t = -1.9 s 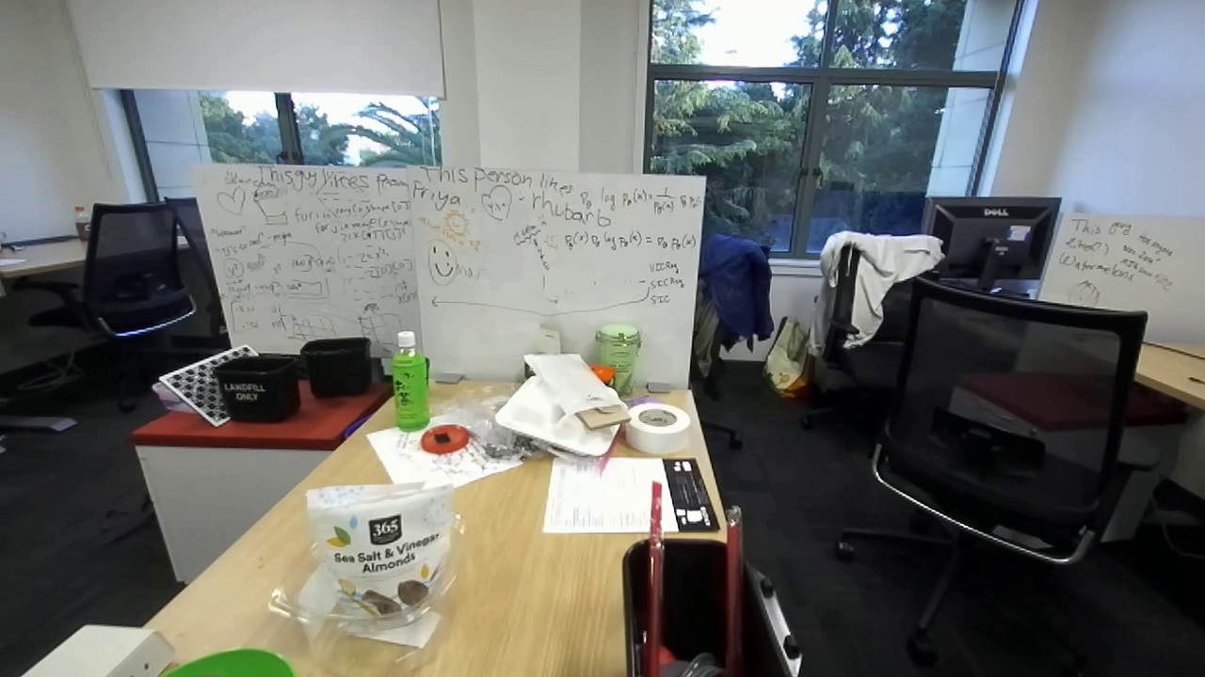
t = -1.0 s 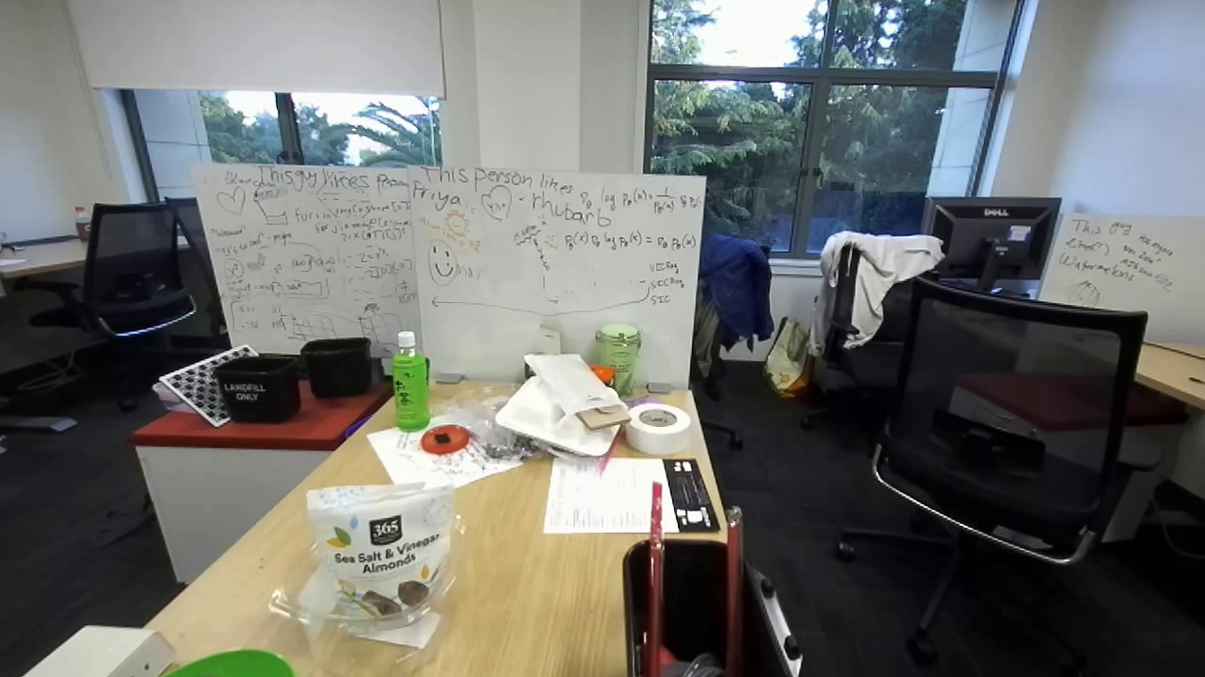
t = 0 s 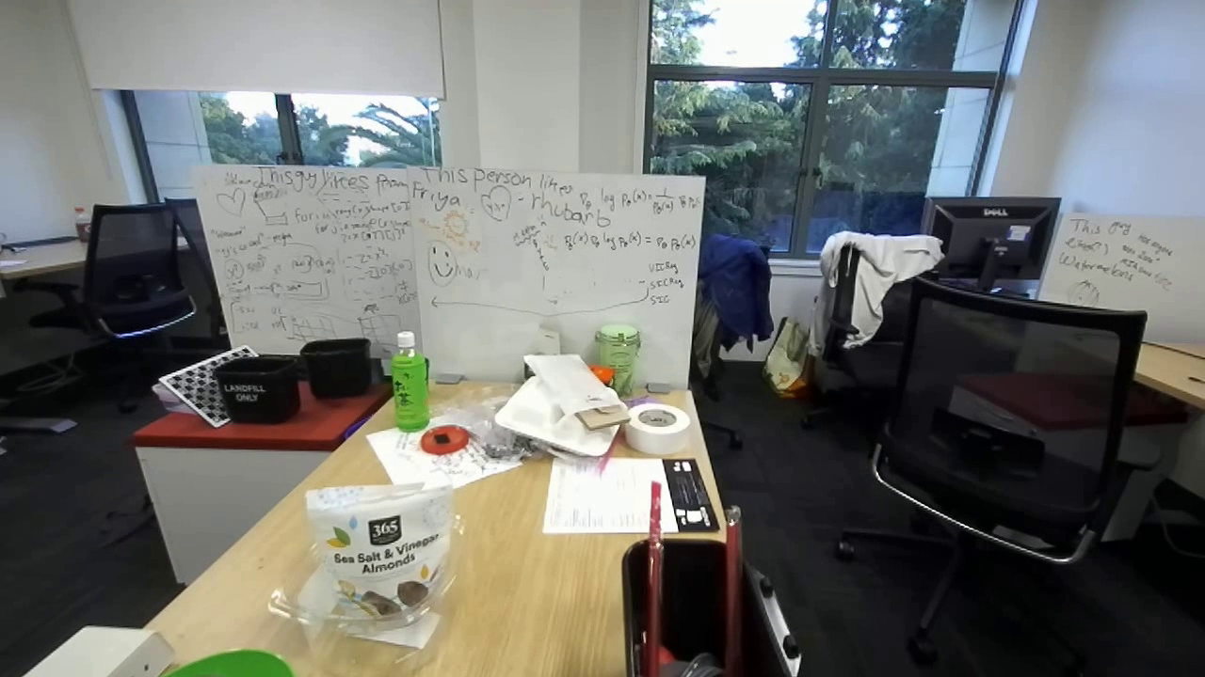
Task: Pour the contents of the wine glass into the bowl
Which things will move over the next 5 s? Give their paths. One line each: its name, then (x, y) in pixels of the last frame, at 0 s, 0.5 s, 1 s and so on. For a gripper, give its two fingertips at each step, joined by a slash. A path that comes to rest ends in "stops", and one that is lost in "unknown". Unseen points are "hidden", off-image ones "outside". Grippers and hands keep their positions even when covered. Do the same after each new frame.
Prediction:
clear wine glass: hidden hidden hidden hidden hidden hidden (275, 669) (254, 671) (198, 671) hidden (136, 658)

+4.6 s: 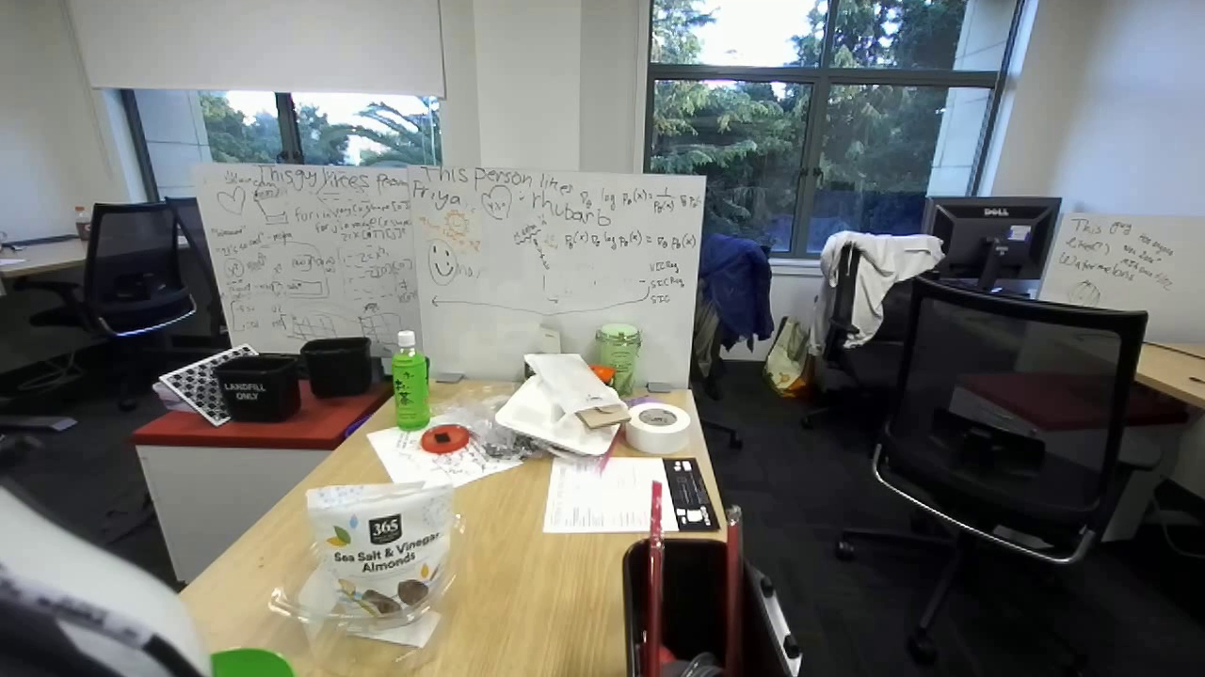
clear wine glass: hidden (135, 657) (128, 636) (205, 593) (220, 605) (178, 650) hidden hidden (136, 669) stops
robot gripper: outside outside outside (293, 595)/(194, 654) (324, 574)/(230, 643) outside outside outside outside outside (192, 664)/(79, 675)

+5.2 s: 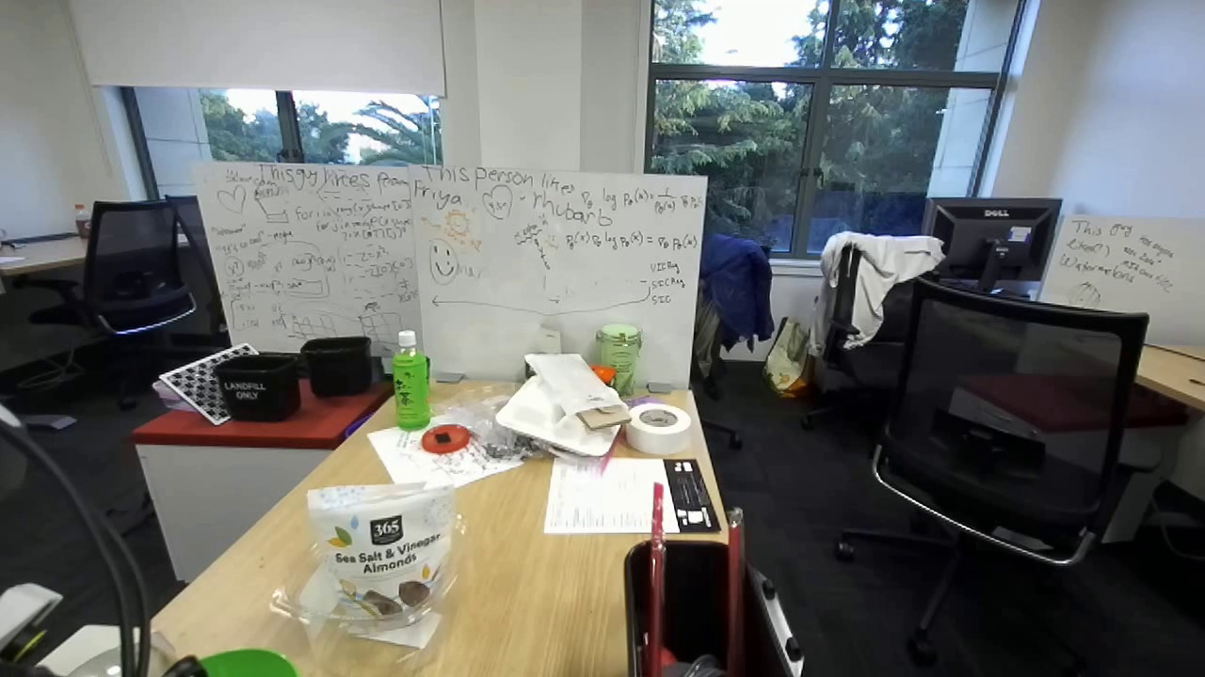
clear wine glass: (124, 666) (134, 666) (144, 667) (160, 669) (194, 668) (209, 668) (213, 665) (217, 662) (213, 659) (204, 657) (195, 655)
robot gripper: (192, 664)/(79, 675) (199, 655)/(100, 675) (206, 645)/(121, 675) (220, 646)/(143, 675) (240, 658)/(161, 675) (250, 661)/(168, 675) (249, 658)/(174, 675) (243, 652)/(181, 675) outside outside outside

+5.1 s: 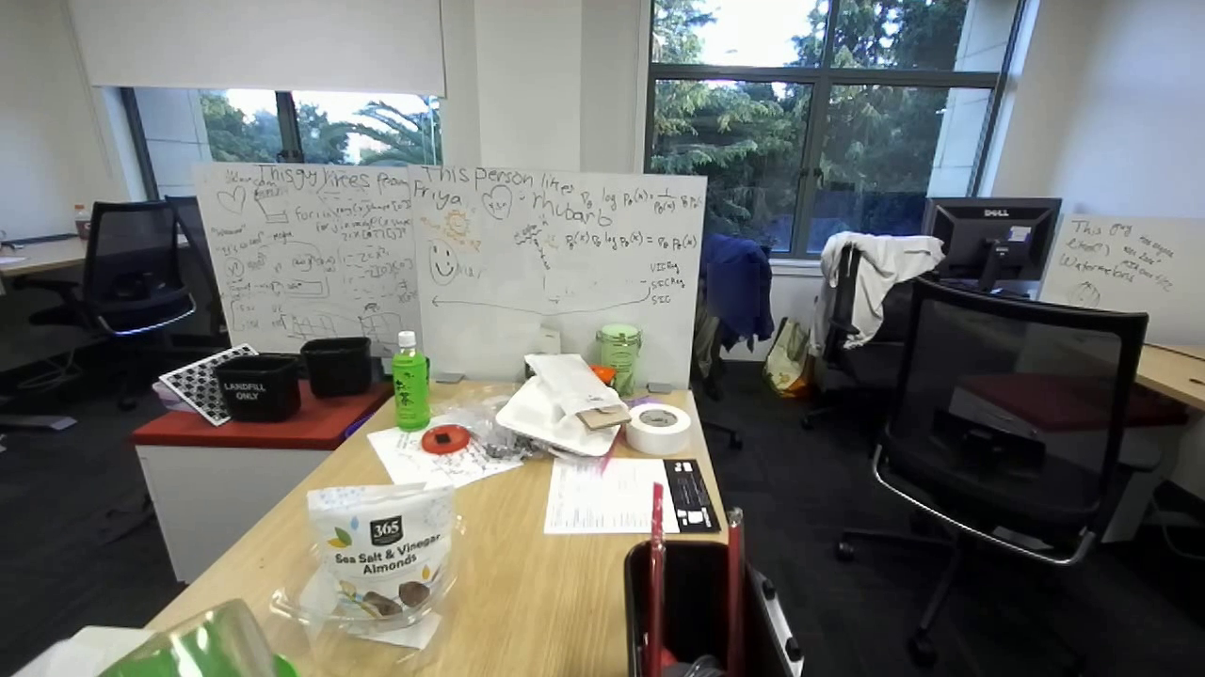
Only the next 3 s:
clear wine glass: (192, 654) (178, 663) (153, 666) hidden hidden hidden hidden

